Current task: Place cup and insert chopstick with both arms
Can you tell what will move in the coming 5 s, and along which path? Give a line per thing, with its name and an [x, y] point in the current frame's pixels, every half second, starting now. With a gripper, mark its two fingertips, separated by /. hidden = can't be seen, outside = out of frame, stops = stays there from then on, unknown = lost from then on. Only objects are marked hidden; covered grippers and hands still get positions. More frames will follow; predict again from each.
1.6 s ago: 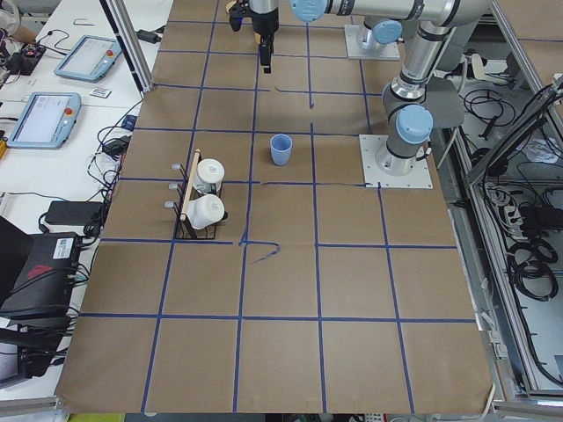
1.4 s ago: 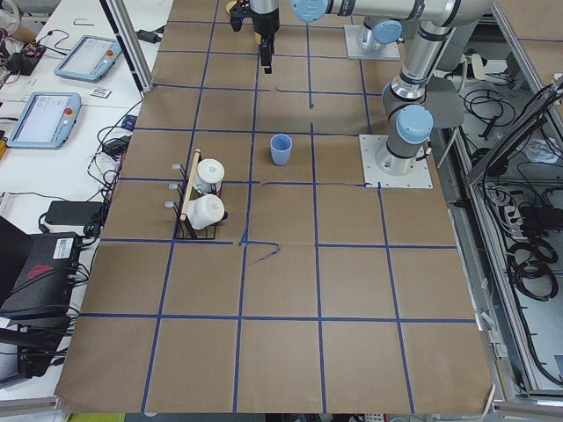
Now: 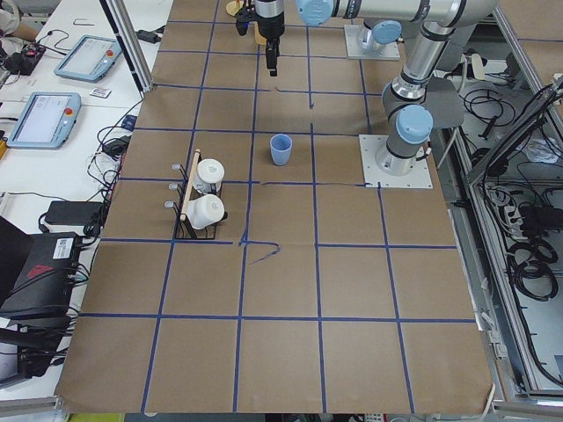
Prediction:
light blue cup: [281, 149] [281, 149] [281, 149] [281, 149] [281, 149] [281, 149] [281, 149] [281, 149] [281, 149] [281, 149] [277, 138]
robot's left gripper: [274, 77]/[276, 59] [275, 77]/[277, 59] [275, 77]/[277, 59] [275, 77]/[277, 59] [276, 83]/[278, 65] [275, 94]/[279, 75] [275, 111]/[278, 92] [278, 130]/[281, 112] [285, 140]/[287, 123] [284, 144]/[286, 130] [282, 142]/[282, 141]
robot's right gripper: outside outside outside [245, 8]/outside [245, 7]/[246, 2] [246, 6]/[247, 2] [247, 5]/[247, 4] [246, 2]/[246, 1] outside outside outside

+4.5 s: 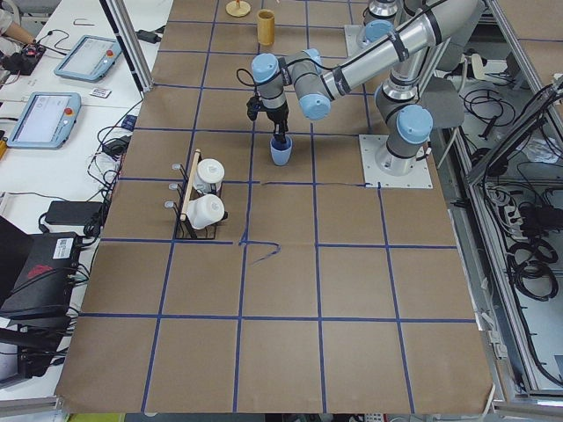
light blue cup: [281, 149] [277, 137] [273, 125] [270, 113] [262, 101] [254, 88] [246, 76] stops
robot's left gripper: [284, 144]/[286, 130] [282, 142]/[282, 141] [274, 134]/[274, 133] [271, 105]/[271, 105] [255, 79]/[255, 78] [250, 68]/[248, 64] [253, 69]/[246, 55] [255, 54]/[250, 37] [271, 56]/[269, 39] [266, 66]/[268, 50] [263, 68]/[266, 52]
robot's right gripper: outside outside outside outside outside outside outside outside outside outside [240, 16]/[241, 15]

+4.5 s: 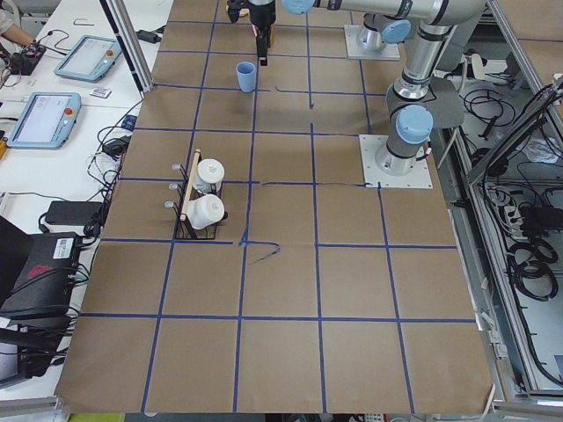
pink chopstick: [252, 16] [248, 25] [245, 34] [243, 42] [242, 46] [240, 52] [238, 59] stops
robot's right gripper: outside [240, 16]/[240, 15] [237, 21]/[238, 20] [234, 21]/[235, 20] [234, 26]/[234, 25] [233, 28]/[235, 22] [239, 18]/[243, 6] [260, 9]/outside outside outside outside

